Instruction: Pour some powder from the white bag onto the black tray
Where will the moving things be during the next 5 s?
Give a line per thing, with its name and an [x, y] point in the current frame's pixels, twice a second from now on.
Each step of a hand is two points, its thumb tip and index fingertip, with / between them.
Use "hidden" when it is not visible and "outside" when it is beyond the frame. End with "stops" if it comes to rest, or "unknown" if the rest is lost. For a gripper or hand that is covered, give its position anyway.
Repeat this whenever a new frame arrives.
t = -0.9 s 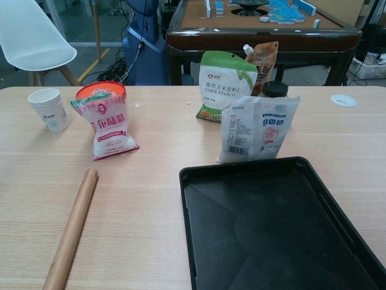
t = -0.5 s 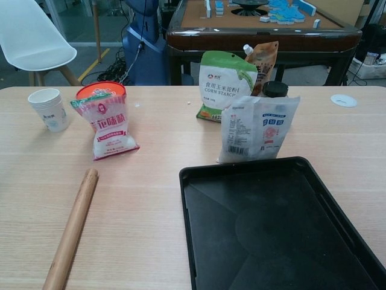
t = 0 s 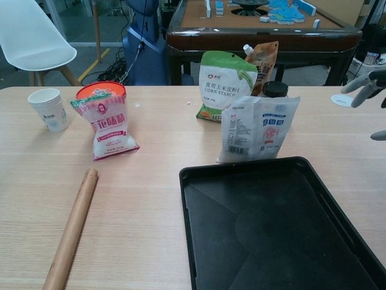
white powder bag: [256, 128] [256, 128] [255, 128] [252, 129] [253, 116] [263, 111] [288, 120] [290, 127] [281, 128] stops
five-fingered robot hand: [372, 137]/[342, 91] [310, 142]/[289, 96] [271, 150]/[261, 109] [256, 157]/[254, 125] [256, 140]/[253, 112] [275, 125]/[260, 98] [303, 121]/[269, 107] [303, 120]/[265, 117] [292, 118]/[258, 118] [290, 120]/[258, 121] [293, 119]/[261, 118]

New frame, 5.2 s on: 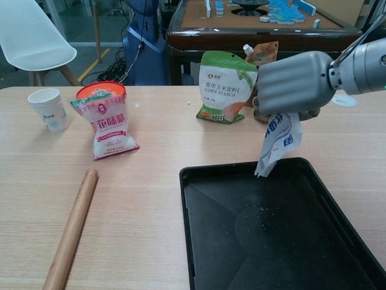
white powder bag: [281, 124] [286, 121] [278, 114] [263, 101] [258, 106] [250, 114] [242, 118] [242, 124] [250, 133] stops
five-fingered robot hand: [294, 117]/[262, 115] [302, 121]/[272, 106] [291, 125]/[272, 100] [267, 123]/[266, 97] [252, 129]/[260, 105] [247, 137]/[252, 111] [248, 139]/[251, 113] [253, 143]/[253, 114] [260, 150]/[256, 115] [287, 140]/[262, 104] [376, 109]/[362, 83]

